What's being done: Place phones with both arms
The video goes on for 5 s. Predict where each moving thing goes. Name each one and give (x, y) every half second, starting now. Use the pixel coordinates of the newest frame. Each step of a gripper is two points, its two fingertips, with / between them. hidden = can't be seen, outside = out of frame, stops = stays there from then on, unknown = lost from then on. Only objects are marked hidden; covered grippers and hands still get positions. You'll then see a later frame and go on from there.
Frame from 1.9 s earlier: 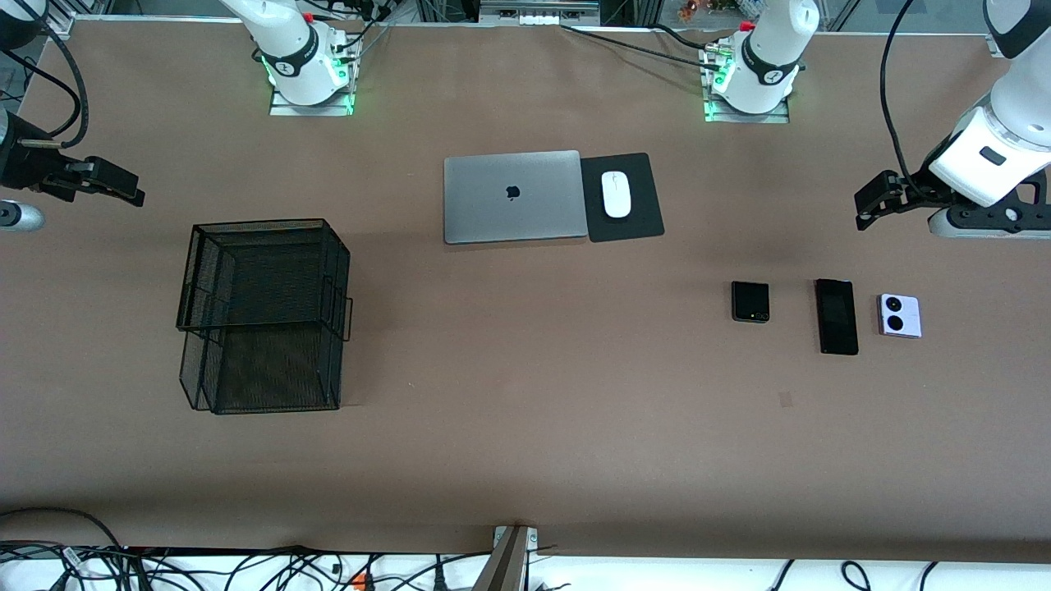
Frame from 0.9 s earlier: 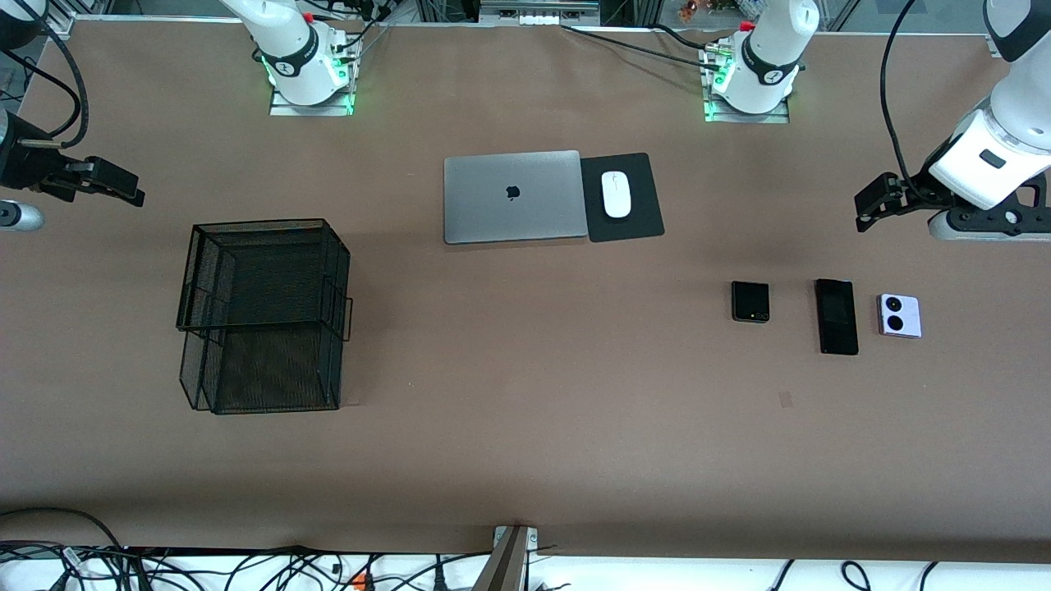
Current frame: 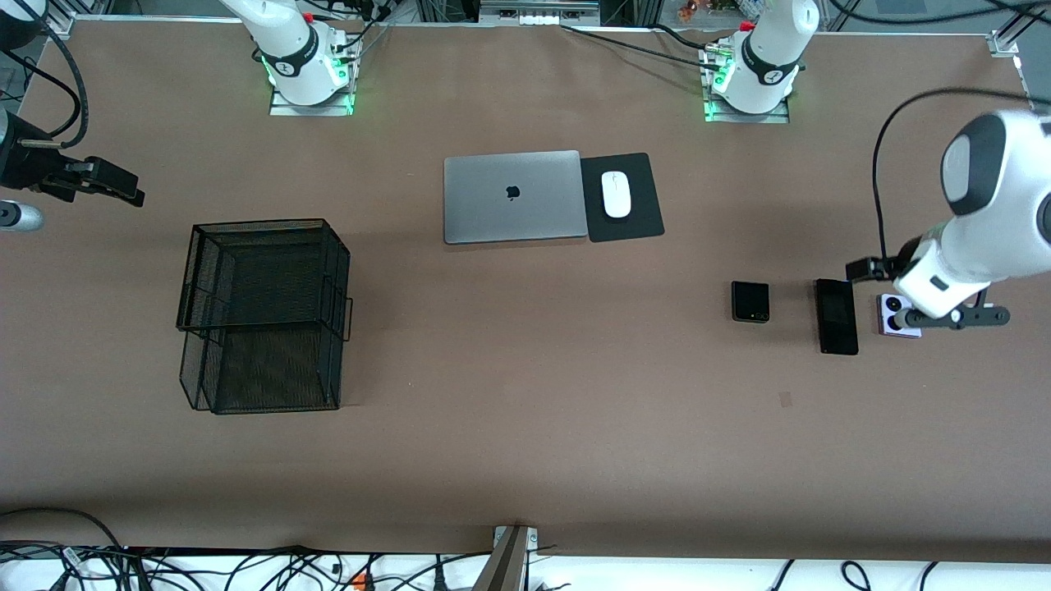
long black smartphone: (836, 317) (836, 317) (836, 317) (836, 317) (841, 315) (829, 314) (695, 314) (579, 310) (563, 310) (547, 309) (537, 309)
robot's left gripper: (852, 275)/(909, 273) (818, 317)/(866, 317) (820, 324)/(864, 327) (815, 325)/(857, 328) (818, 327)/(853, 329) (810, 322)/(849, 327) (667, 324)/(705, 327) (541, 315)/(577, 315) (515, 315)/(554, 315) (562, 331)/(607, 329) (742, 339)/(794, 333)
robot's right gripper: (75, 196)/(139, 201) (75, 196)/(139, 201) (75, 197)/(139, 202) (75, 197)/(138, 202) (75, 197)/(138, 202) (75, 197)/(138, 202) (75, 198)/(138, 203) (73, 204)/(137, 208) (75, 210)/(139, 212) (77, 213)/(142, 214) (180, 237)/(240, 241)

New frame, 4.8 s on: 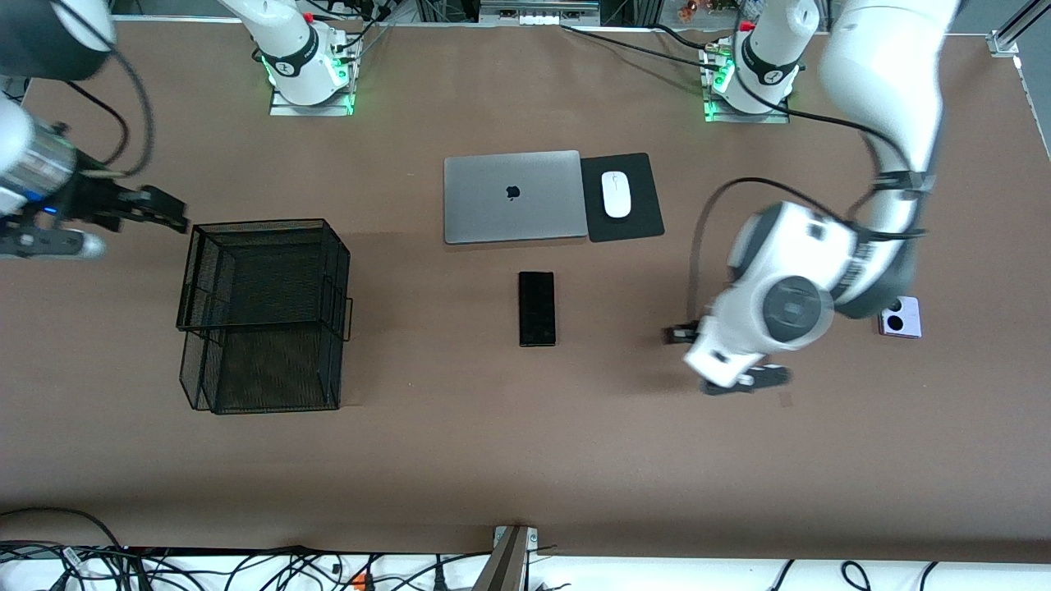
long black smartphone: (537, 309) (537, 309) (537, 309) (537, 309) (537, 309) (537, 309) (537, 309) (537, 309) (529, 310) (459, 303) (394, 294)
small black folded phone: hidden (751, 302) (751, 302) (751, 302) (751, 302) (751, 302) (751, 302) (752, 304) (773, 305) hidden hidden
robot's left gripper: (677, 335)/(726, 327) (846, 334)/(896, 332) (799, 320)/(842, 321) (740, 306)/(780, 311) (732, 295)/(772, 304) (731, 295)/(771, 302) (730, 296)/(767, 301) (733, 298)/(766, 302) (754, 298)/(792, 303) (705, 293)/(747, 302) (580, 282)/(618, 288)
robot's right gripper: (122, 227)/(184, 229) (313, 245)/(369, 252) (466, 246)/(514, 253) (510, 266)/(554, 267) (515, 278)/(557, 277) (512, 287)/(553, 288) (515, 291)/(555, 293) (519, 293)/(553, 295) (511, 295)/(547, 299) (461, 274)/(503, 279) (316, 262)/(363, 265)

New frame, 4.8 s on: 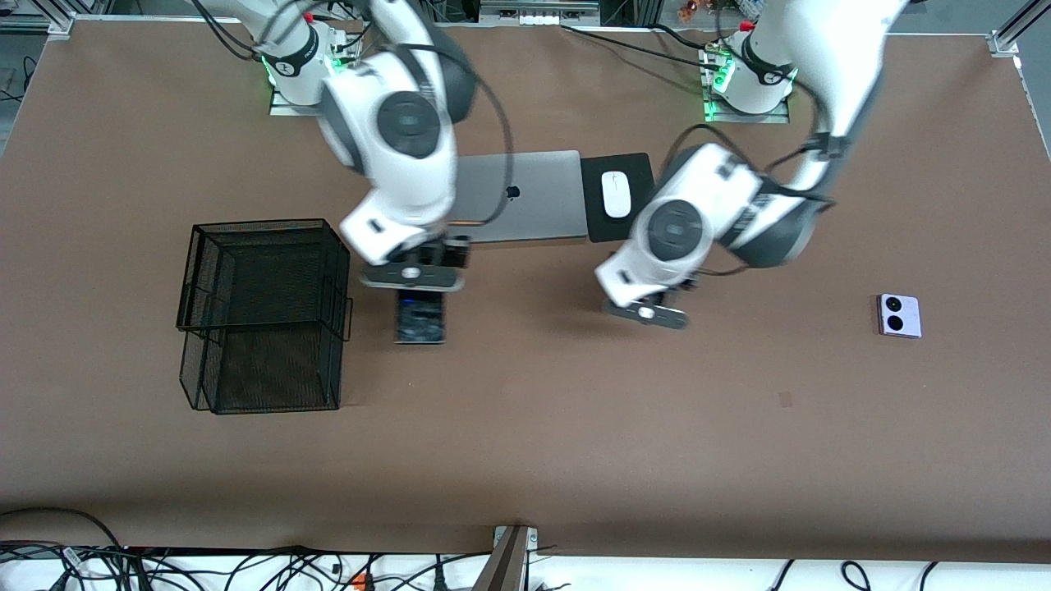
long black smartphone: (420, 299) (366, 288) (312, 277) (288, 274) stops
robot's left gripper: (626, 274)/(665, 282) (555, 303)/(591, 307) (525, 301)/(563, 303) (579, 304)/(625, 301) (771, 313)/(823, 301) (878, 307)/(928, 305) (899, 325)/(946, 331) (884, 314)/(927, 320) (873, 309)/(915, 315) stops
robot's right gripper: (394, 269)/(439, 273) (258, 254)/(303, 255) (263, 244)/(303, 244) (268, 250)/(307, 252) (261, 255)/(309, 257) (248, 253)/(302, 254) (380, 248)/(434, 255) (500, 256)/(548, 267) (529, 274)/(572, 283) (528, 292)/(570, 297) (526, 304)/(568, 309)

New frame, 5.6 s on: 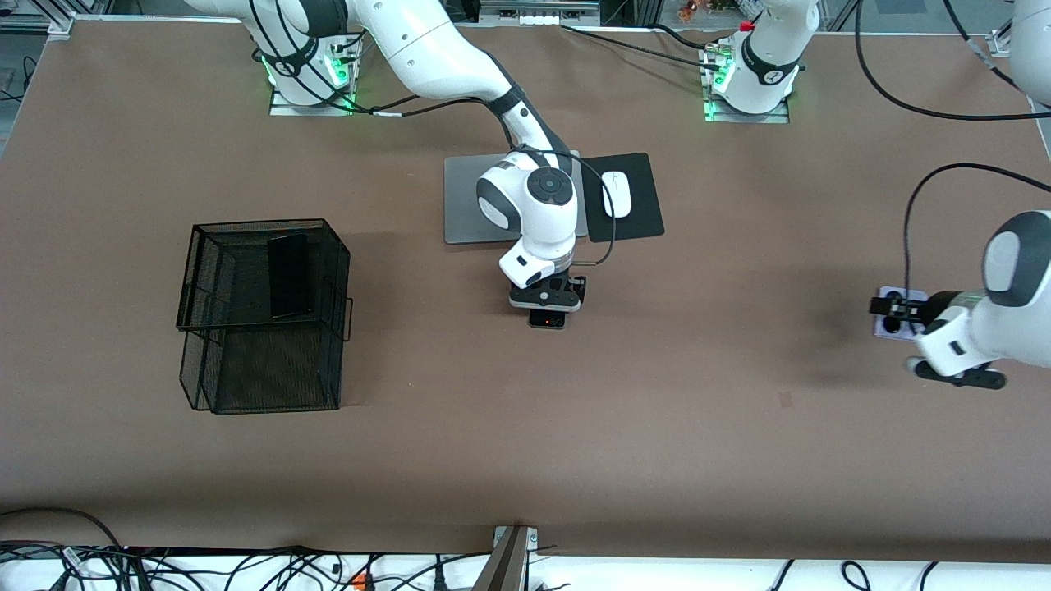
small black folded phone: (545, 307) (506, 293) (467, 279) (278, 279) (256, 278) (240, 277) (227, 276) stops
lilac folded phone: (900, 314) (783, 315) (666, 317) (572, 309) (563, 303) (557, 298) stops
robot's left gripper: (871, 305)/(915, 312) (774, 302)/(811, 306) (641, 312)/(678, 311) (548, 304)/(584, 304) (532, 286)/(567, 288) (540, 294)/(582, 293) (679, 295)/(732, 291) (831, 267)/(896, 271) (884, 247)/(953, 250) (887, 224)/(954, 226) (883, 228)/(950, 230)
robot's right gripper: (530, 307)/(564, 311) (518, 298)/(556, 302) (441, 274)/(485, 278) (289, 273)/(335, 273) (195, 269)/(238, 265) (194, 272)/(234, 269) (193, 278)/(239, 275) (178, 282)/(230, 277) (188, 282)/(244, 275) (294, 273)/(349, 273) (444, 259)/(493, 269)

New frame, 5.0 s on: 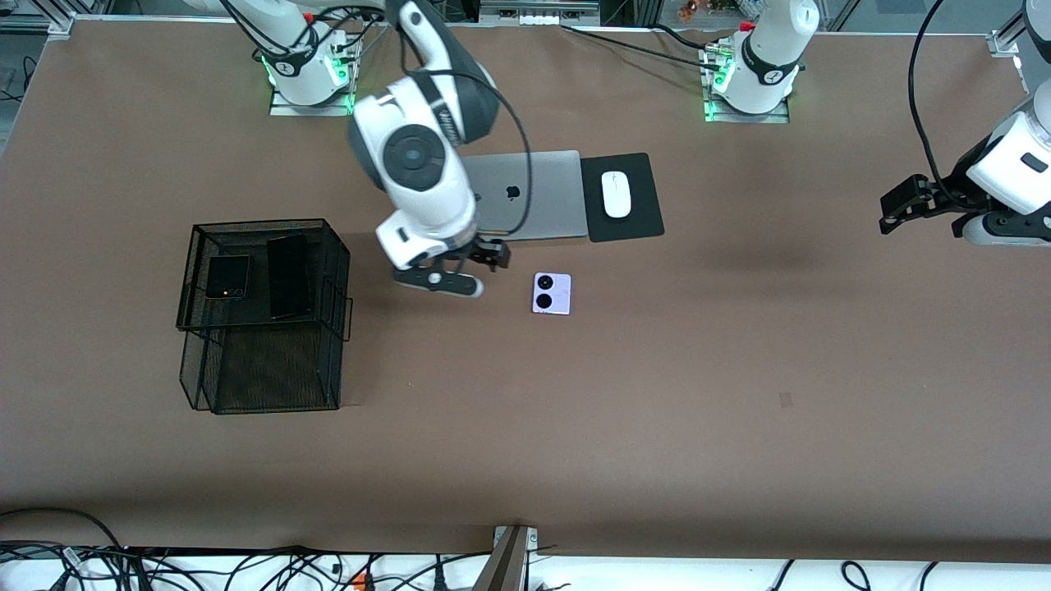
lilac folded phone: (552, 294) (552, 294) (552, 294) (552, 294) (552, 294) (552, 294) (547, 285) (542, 275) (504, 273) (343, 296) (230, 325)
robot's left gripper: (883, 228)/(950, 230) (880, 227)/(946, 230) (878, 225)/(944, 228) (858, 222)/(925, 226) (861, 223)/(927, 226) (862, 223)/(928, 226) (866, 224)/(932, 226) (870, 226)/(936, 228) stops
robot's right gripper: (440, 258)/(489, 268) (504, 259)/(549, 270) (522, 270)/(564, 281) (530, 280)/(571, 291) (532, 293)/(573, 301) (528, 296)/(569, 304) (532, 298)/(567, 304) (531, 291)/(568, 299) (484, 266)/(530, 273) (320, 294)/(371, 295) (189, 329)/(238, 321)

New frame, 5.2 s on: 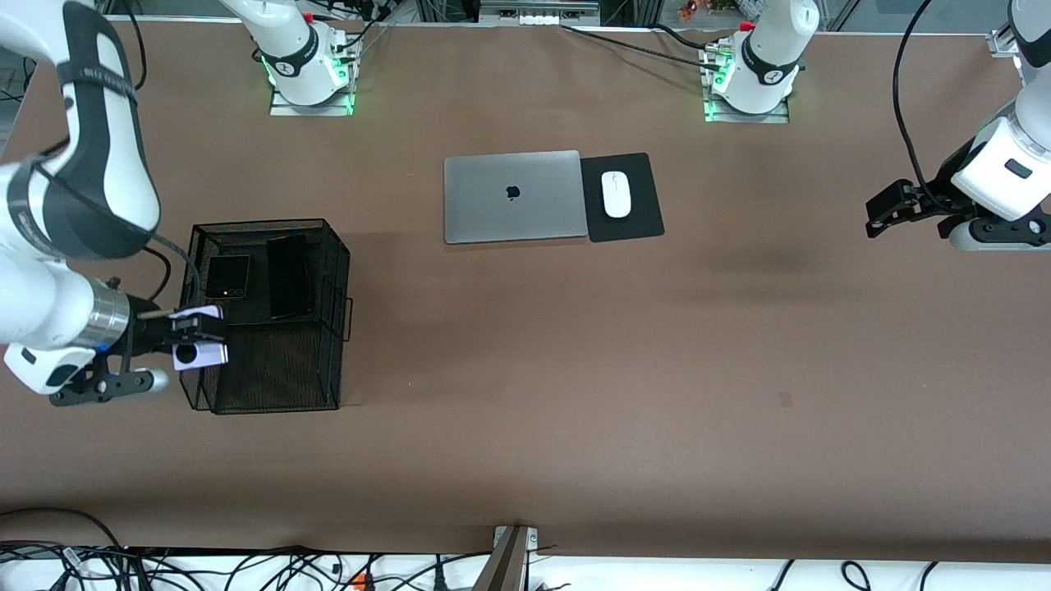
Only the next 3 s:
lilac folded phone: (199, 337) (238, 372) (269, 369) stops
robot's right gripper: (178, 347)/(225, 340) (218, 383)/(260, 375) (250, 376)/(288, 370) (241, 377)/(285, 371) (203, 361)/(252, 356) (113, 282)/(173, 283) (64, 237)/(130, 243)

